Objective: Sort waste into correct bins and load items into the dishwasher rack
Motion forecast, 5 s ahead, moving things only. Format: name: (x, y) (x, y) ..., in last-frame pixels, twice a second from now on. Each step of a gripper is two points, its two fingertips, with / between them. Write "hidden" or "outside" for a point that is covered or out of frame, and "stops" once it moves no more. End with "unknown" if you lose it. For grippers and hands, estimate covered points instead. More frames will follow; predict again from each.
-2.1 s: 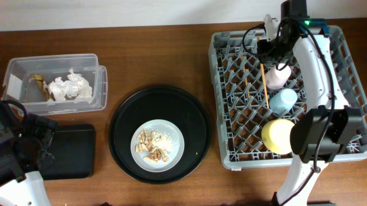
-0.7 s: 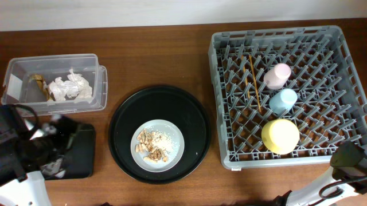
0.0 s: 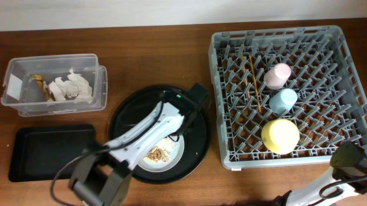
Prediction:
small grey plate: (157, 145) (157, 145) (155, 146) (130, 138) (99, 126) (76, 123) (63, 130) (50, 138) (44, 137) (48, 136) (56, 140)
food scraps (rice and shells): (154, 145) (154, 145) (151, 146) (129, 140) (101, 131) (80, 130) (66, 142) (53, 153) (46, 158) stops
left gripper: (188, 132)/(171, 119) (182, 140)/(174, 133) (179, 141)/(175, 137) (153, 129)/(150, 126) (122, 114)/(119, 111) (93, 107)/(90, 105) (68, 111)/(65, 111) (43, 114)/(41, 117) (31, 113)/(28, 118) (32, 114)/(29, 120) (39, 119)/(36, 123)

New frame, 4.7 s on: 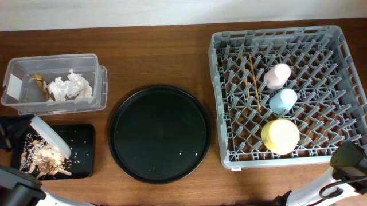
small grey plate: (50, 137) (60, 141) (91, 133) (123, 125) (150, 123) (163, 126) (163, 126) (163, 126) (163, 126) (163, 126) (161, 129)
left gripper: (34, 116)/(30, 121) (43, 121)/(40, 125) (87, 118)/(83, 122) (130, 115)/(126, 119) (168, 120)/(164, 120) (157, 123)/(149, 116) (88, 129)/(74, 116) (54, 141)/(39, 128) (49, 142)/(34, 129) stops
right gripper: outside outside outside outside outside outside outside (199, 66)/(210, 72) (179, 111)/(190, 108) (179, 133)/(185, 128) (180, 132)/(184, 130)

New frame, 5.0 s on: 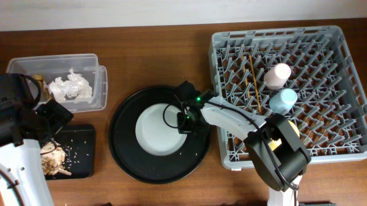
small grey plate: (161, 129) (207, 55) (229, 53) (242, 52) hidden (243, 54) stops
right gripper: (180, 132)/(184, 130) (229, 62)/(232, 65) (237, 64)/(240, 67) (233, 74)/(241, 74) (232, 100)/(243, 104) (253, 150)/(256, 139) (249, 170)/(247, 144) (237, 157)/(250, 136) (237, 144)/(265, 131) (245, 137)/(275, 127) (253, 130)/(285, 124)

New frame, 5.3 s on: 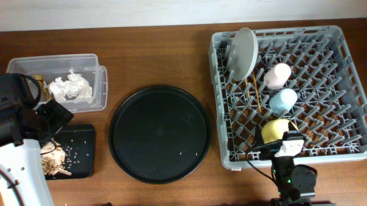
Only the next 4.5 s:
left gripper: (49, 142)/(34, 129) (52, 143)/(38, 130) (66, 145)/(51, 132) (83, 146)/(66, 134) (116, 138)/(86, 134) (128, 136)/(92, 135) (126, 137)/(90, 136) (124, 133)/(88, 133) stops

